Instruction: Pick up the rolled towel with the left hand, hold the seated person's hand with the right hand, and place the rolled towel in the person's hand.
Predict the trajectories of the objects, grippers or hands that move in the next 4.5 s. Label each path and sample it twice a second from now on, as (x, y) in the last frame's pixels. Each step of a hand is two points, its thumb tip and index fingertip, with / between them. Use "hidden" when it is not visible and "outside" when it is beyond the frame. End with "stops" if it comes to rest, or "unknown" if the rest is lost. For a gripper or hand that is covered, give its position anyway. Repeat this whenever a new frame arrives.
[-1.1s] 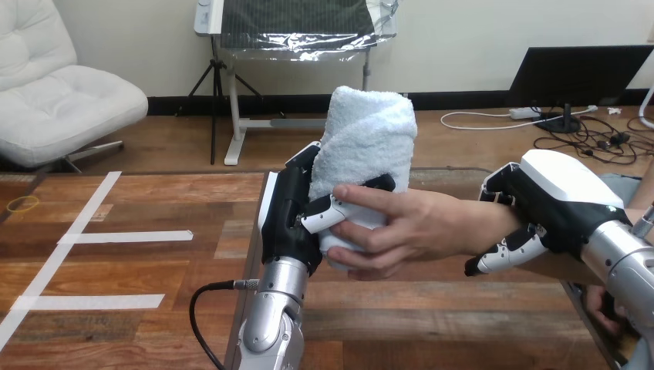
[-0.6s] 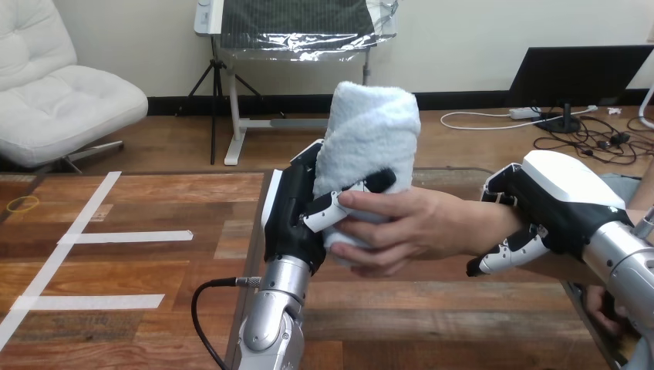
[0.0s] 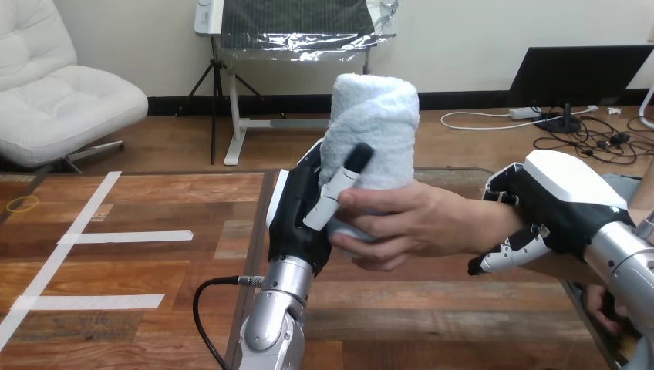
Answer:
rolled light blue towel: (371, 164) (377, 161) (380, 160) (380, 160) (379, 158) (382, 153) (379, 151) (375, 161) (376, 177) (380, 180)
left robot hand: (365, 148)/(368, 135) (348, 141)/(368, 128) (335, 139)/(368, 125) (321, 138)/(366, 125) (318, 137)/(363, 123) (314, 129)/(360, 111) (304, 124)/(349, 97) (283, 122)/(323, 91) (257, 136)/(291, 100) (241, 154)/(270, 117)
right robot hand: (471, 268)/(487, 207) (473, 270)/(490, 210) (474, 271)/(490, 211) (474, 271)/(490, 211) (471, 270)/(488, 210) (459, 264)/(480, 206) (442, 260)/(461, 200) (432, 256)/(448, 192) (433, 258)/(452, 179) (434, 253)/(454, 168)
human hand on the left: (384, 183)/(339, 197) (390, 183)/(346, 194) (392, 183)/(353, 191) (392, 183)/(353, 192) (392, 182)/(353, 190) (395, 179)/(354, 188) (393, 178)/(352, 187) (390, 188)/(348, 197) (391, 202)/(350, 215) (395, 204)/(354, 218)
human hand on the right: (617, 330)/(624, 316) (617, 330)/(625, 316) (616, 330)/(625, 317) (616, 330)/(625, 317) (617, 330)/(625, 317) (616, 328)/(625, 316) (616, 327)/(625, 317) (617, 329)/(627, 321) (618, 332)/(628, 326) (619, 334)/(630, 328)

